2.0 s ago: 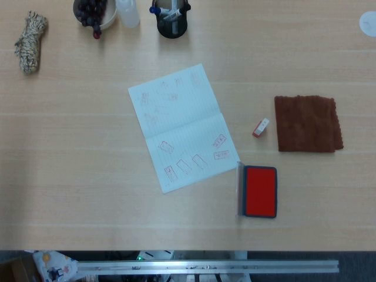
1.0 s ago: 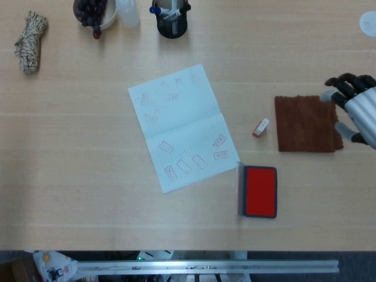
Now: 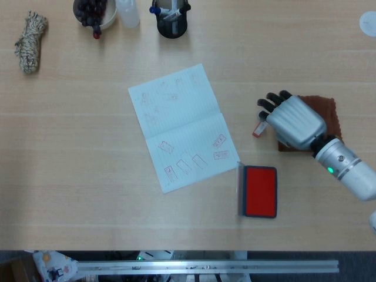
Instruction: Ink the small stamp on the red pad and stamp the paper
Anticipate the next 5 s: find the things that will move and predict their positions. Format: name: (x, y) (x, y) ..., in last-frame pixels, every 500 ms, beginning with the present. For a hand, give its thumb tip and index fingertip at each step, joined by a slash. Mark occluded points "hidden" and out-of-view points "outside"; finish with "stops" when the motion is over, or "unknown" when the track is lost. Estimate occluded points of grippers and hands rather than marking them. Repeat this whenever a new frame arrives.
small white and red stamp: (261, 127) (261, 127) (261, 127) (261, 127) (261, 128) (268, 140) (274, 163) (267, 184) (264, 186) (263, 186) (261, 176)
silver five-fingered robot hand: (278, 135)/(261, 119) (272, 132)/(257, 118) (270, 131)/(256, 117) (265, 130)/(255, 120) (264, 130)/(256, 121) (272, 141)/(263, 131) (278, 164)/(268, 155) (271, 185)/(258, 177) (267, 187)/(254, 179) (266, 187)/(253, 180) (265, 177)/(253, 169)

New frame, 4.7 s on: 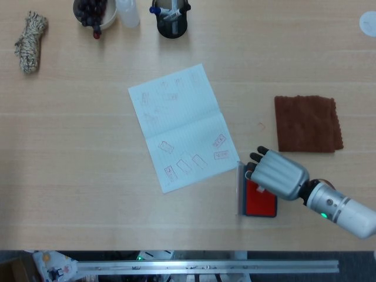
small white and red stamp: (263, 186) (260, 167) (257, 150) (228, 139) (212, 131) (205, 132) (202, 134) (204, 134) (204, 133) stops
silver five-fingered robot hand: (266, 186)/(253, 179) (265, 168)/(253, 159) (262, 150)/(252, 140) (233, 140)/(221, 129) (217, 134)/(205, 122) (210, 134)/(196, 124) (207, 136)/(193, 127) (208, 136)/(194, 126) (209, 136)/(195, 126) stops

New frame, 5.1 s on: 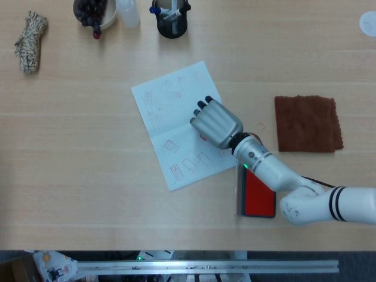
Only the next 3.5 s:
small white and red stamp: (207, 132) (209, 127) (248, 108) (254, 110) (254, 115) stops
silver five-fingered robot hand: (211, 135)/(197, 125) (214, 129)/(201, 119) (253, 110)/(242, 98) (259, 112)/(247, 101) (259, 118)/(247, 106) (260, 119)/(247, 105) (264, 117)/(247, 99) (275, 111)/(251, 79)

